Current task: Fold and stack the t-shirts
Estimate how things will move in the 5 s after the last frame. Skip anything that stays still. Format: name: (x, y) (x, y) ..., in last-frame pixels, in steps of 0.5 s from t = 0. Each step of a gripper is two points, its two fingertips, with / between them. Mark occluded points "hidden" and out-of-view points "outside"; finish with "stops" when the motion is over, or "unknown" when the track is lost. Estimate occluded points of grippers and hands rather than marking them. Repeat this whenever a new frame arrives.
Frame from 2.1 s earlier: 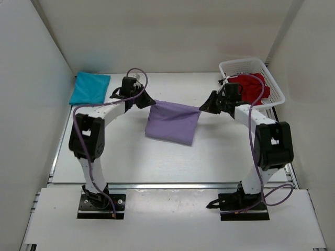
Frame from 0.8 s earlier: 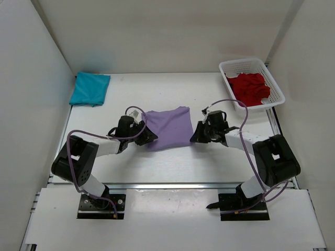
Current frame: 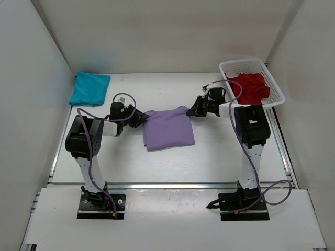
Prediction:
purple t-shirt: (169, 129) (169, 129) (169, 129) (168, 118) (124, 83) (100, 95) stops
red t-shirt: (249, 89) (249, 89) (249, 89) (249, 89) (249, 89) (249, 89) (249, 89) (248, 88) (247, 85) (245, 82) (204, 80)
robot's left gripper: (146, 119)/(148, 116) (140, 122)/(140, 122) (145, 131)/(150, 128) (157, 114)/(158, 114) (110, 75)/(111, 74) (78, 108)/(81, 95) (149, 102)/(159, 95) (171, 157)/(182, 158) (171, 158)/(182, 160) (168, 152)/(178, 152) (137, 134)/(144, 128)
robot's right gripper: (186, 113)/(187, 114) (184, 107)/(191, 109) (188, 134)/(195, 135) (191, 133)/(197, 134) (191, 136)/(197, 138) (185, 140)/(192, 141) (210, 97)/(211, 97) (243, 89)/(252, 93) (245, 83)/(247, 85) (246, 65)/(247, 66) (229, 26)/(230, 26)

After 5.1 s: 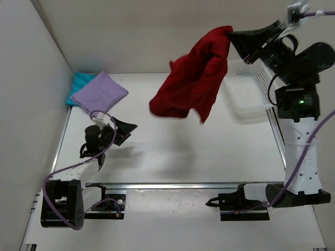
red t-shirt: (195, 79) (169, 152) (169, 154) (169, 154) (169, 153) (170, 151) (172, 146) (176, 88) (166, 109) (172, 121) (172, 121)
robot's left gripper: (131, 133)/(136, 126) (136, 134)/(146, 129) (133, 138)/(140, 135) (125, 140)/(134, 136) (121, 140)/(129, 135) (117, 143)/(126, 137) (128, 135)/(128, 135) (110, 61)/(110, 61) (102, 123)/(107, 115) (108, 135)/(108, 135) (108, 142)/(111, 138)
robot's right gripper: (225, 34)/(226, 33) (204, 112)/(209, 115) (179, 163)/(186, 160) (164, 173)/(171, 169) (179, 157)/(180, 157) (205, 154)/(206, 154) (197, 138)/(198, 138) (219, 33)/(220, 33) (204, 139)/(205, 139) (207, 147)/(208, 147) (205, 149)/(206, 149)

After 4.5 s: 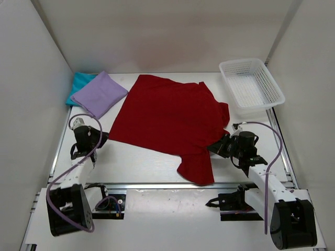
red t-shirt: (172, 121) (172, 121) (172, 121) (172, 121) (172, 119) (171, 116) (171, 116) (171, 116) (172, 115) (178, 107) (179, 90)
robot's left gripper: (107, 133)/(107, 133) (108, 141)/(111, 138) (109, 136)/(109, 136) (108, 127)/(108, 127) (106, 135)/(106, 135) (117, 129)/(117, 129) (121, 128)/(121, 128) (122, 126)/(122, 126) (125, 128)/(125, 128) (128, 93)/(128, 93) (88, 48)/(88, 48)
robot's right gripper: (207, 147)/(208, 147) (205, 149)/(207, 149) (206, 148)/(207, 149) (208, 149)/(213, 152) (204, 123)/(206, 124) (214, 138)/(221, 141) (219, 145)/(225, 148) (222, 145)/(225, 146) (221, 145)/(223, 145) (240, 109)/(241, 109) (263, 37)/(266, 37)

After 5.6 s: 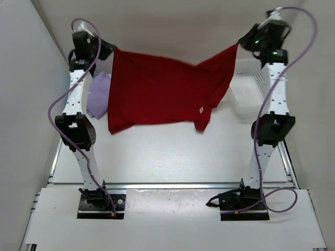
red t-shirt: (167, 88) (170, 58) (166, 112) (175, 108) (170, 108) (165, 99) (159, 72) (161, 96) (169, 118) (168, 116) (167, 109)
robot's left gripper: (114, 47)/(114, 47) (80, 42)/(80, 42) (105, 132)/(105, 132) (97, 81)/(97, 81) (85, 39)/(85, 39) (111, 41)/(111, 41) (74, 37)/(74, 37) (106, 126)/(106, 126) (111, 139)/(111, 139) (111, 134)/(111, 134) (106, 117)/(106, 117)
robot's right gripper: (240, 40)/(241, 41) (250, 38)/(252, 38) (222, 153)/(223, 153) (239, 92)/(240, 92) (263, 15)/(265, 15) (230, 35)/(231, 35) (250, 21)/(251, 20) (228, 136)/(230, 137) (224, 155)/(225, 156) (224, 141)/(225, 141) (222, 110)/(223, 110)

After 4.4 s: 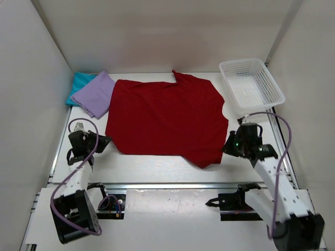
red t-shirt: (169, 118) (167, 110) (166, 107) (166, 106) (166, 106) (166, 106) (166, 106) (168, 110) (171, 124) (173, 127) (173, 127)
robot's left gripper: (111, 138)/(111, 138) (107, 121)/(107, 121) (107, 114)/(107, 114) (106, 113)/(108, 108) (107, 132)/(109, 129) (110, 130)/(110, 129) (111, 126)/(111, 126) (110, 134)/(110, 134) (110, 150)/(110, 150) (110, 148)/(113, 144) (137, 137)/(139, 137)
robot's right gripper: (222, 149)/(223, 150) (222, 116)/(223, 116) (220, 98)/(221, 98) (216, 88)/(221, 90) (216, 115)/(217, 116) (222, 131)/(228, 135) (224, 132)/(225, 133) (229, 139)/(230, 140) (235, 144)/(236, 145) (229, 145)/(231, 146) (211, 147)/(212, 147)

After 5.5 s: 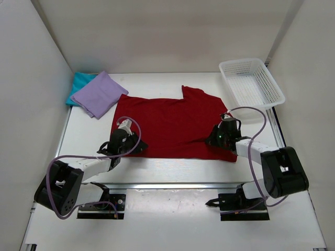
red t-shirt: (173, 127) (174, 127) (174, 127) (174, 127) (174, 127) (174, 131) (177, 139) stops
robot's left gripper: (146, 145)/(147, 145) (145, 147)/(147, 146) (156, 148)/(157, 148) (153, 148)/(154, 148) (158, 149)/(159, 149) (152, 156)/(153, 156) (149, 153)/(152, 153) (158, 148)/(161, 148) (158, 150)/(161, 150) (158, 149)/(161, 149) (150, 141)/(153, 140)
robot's right gripper: (205, 141)/(206, 141) (194, 105)/(195, 105) (199, 139)/(200, 139) (188, 125)/(189, 125) (193, 129)/(194, 129) (201, 153)/(203, 153) (208, 141)/(209, 142) (205, 99)/(208, 100) (200, 99)/(205, 100) (203, 101)/(204, 101) (210, 93)/(212, 94)

